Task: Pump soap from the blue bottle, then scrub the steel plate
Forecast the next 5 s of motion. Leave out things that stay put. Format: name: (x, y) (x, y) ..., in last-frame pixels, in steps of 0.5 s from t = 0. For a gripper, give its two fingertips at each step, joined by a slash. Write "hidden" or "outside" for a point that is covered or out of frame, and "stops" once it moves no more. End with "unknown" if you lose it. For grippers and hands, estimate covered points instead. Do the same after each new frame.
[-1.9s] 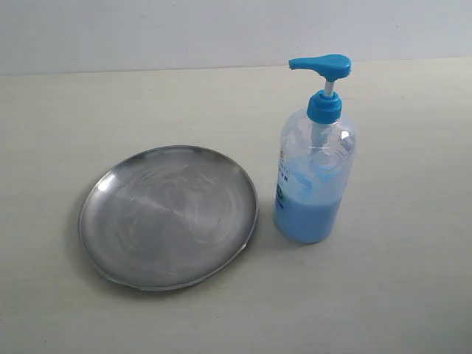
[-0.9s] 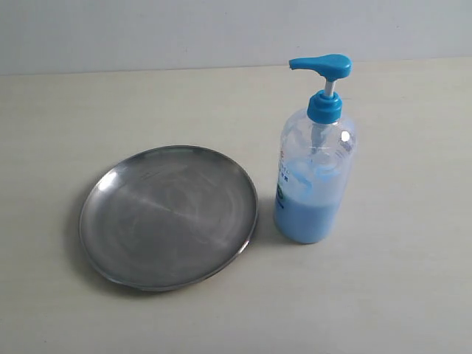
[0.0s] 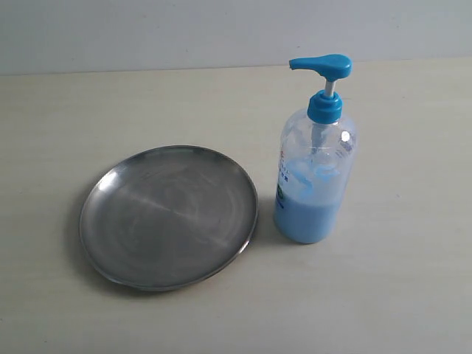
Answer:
robot's right gripper: outside outside outside outside outside outside (468, 131)/(468, 131) (415, 209)/(415, 208) (363, 228)/(364, 228) (349, 232)/(350, 232) (339, 264)/(339, 264)

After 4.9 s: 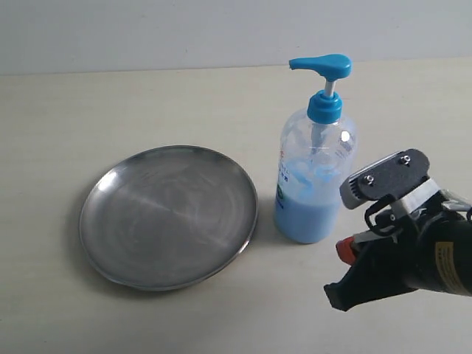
blue soap pump bottle: (315, 161) (315, 161) (315, 161) (315, 161) (315, 161) (315, 161) (315, 161) (313, 160) (307, 159) (304, 155) (300, 152)
robot's right gripper: (340, 255)/(340, 255) (406, 223)/(407, 222) (366, 261)/(366, 261) (334, 239)/(334, 239) (351, 195)/(351, 194) (314, 225)/(382, 197) (297, 215)/(363, 192) (283, 207)/(347, 180) (262, 177)/(332, 157) (264, 165)/(335, 148) (263, 151)/(324, 136)

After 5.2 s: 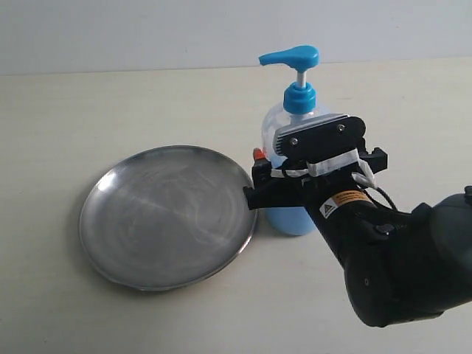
blue soap pump bottle: (297, 151) (283, 152) (279, 152) (275, 153) stops
robot's right gripper: (259, 153)/(320, 135) (248, 160)/(306, 131) (241, 163)/(297, 131) stops

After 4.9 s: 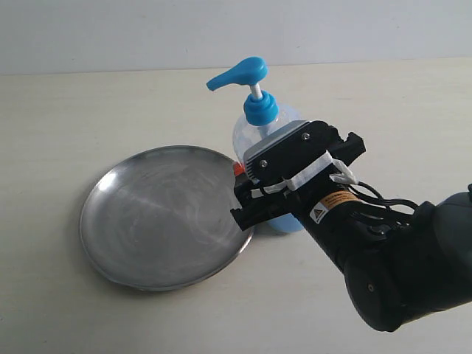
robot's left gripper: outside outside (40, 142)/(41, 142) (37, 77)/(37, 77) (61, 50)/(61, 50) (154, 45)/(155, 45) (217, 18)/(218, 19) (239, 43)/(240, 43) (249, 50)/(250, 50) (254, 45)/(255, 45) (261, 55)/(262, 55)

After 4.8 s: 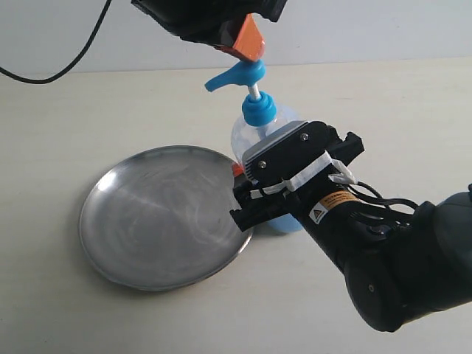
blue soap pump bottle: (271, 154) (271, 154) (271, 154) (271, 154) (272, 154) (272, 154) (273, 154) (275, 154) (278, 154) (282, 152) (287, 150)
robot's left gripper: (263, 50)/(264, 50) (254, 57)/(255, 57) (248, 60)/(249, 61) (249, 61)/(250, 62) (251, 65)/(252, 65) (251, 65)/(252, 65) (253, 68)/(254, 68) (256, 76)/(257, 76) (259, 95)/(259, 95) (253, 80)/(254, 80) outside
robot's right gripper: (237, 166)/(291, 131) (237, 166)/(291, 131) (237, 166)/(291, 131) (237, 166)/(291, 131) (238, 165)/(292, 131) (238, 165)/(292, 131) (238, 165)/(293, 131) (240, 165)/(294, 131) (245, 162)/(300, 130) (247, 161)/(303, 129) (250, 160)/(306, 128)

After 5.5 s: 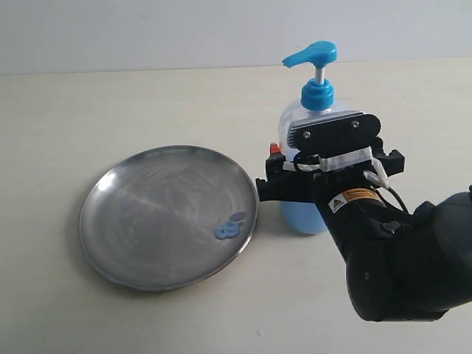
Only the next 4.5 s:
blue soap pump bottle: (313, 148) (324, 147) (328, 144) (331, 142) stops
robot's left gripper: outside outside outside outside outside outside outside outside (1, 64)/(2, 65) (85, 131)/(85, 132)
robot's right gripper: (275, 148)/(338, 134) (274, 147)/(335, 138) (285, 143)/(344, 129) (291, 141)/(351, 129) (284, 125)/(354, 109) (284, 99)/(359, 76) (294, 110)/(372, 76) (302, 147)/(376, 104) (306, 162)/(375, 113) (406, 133)/outside

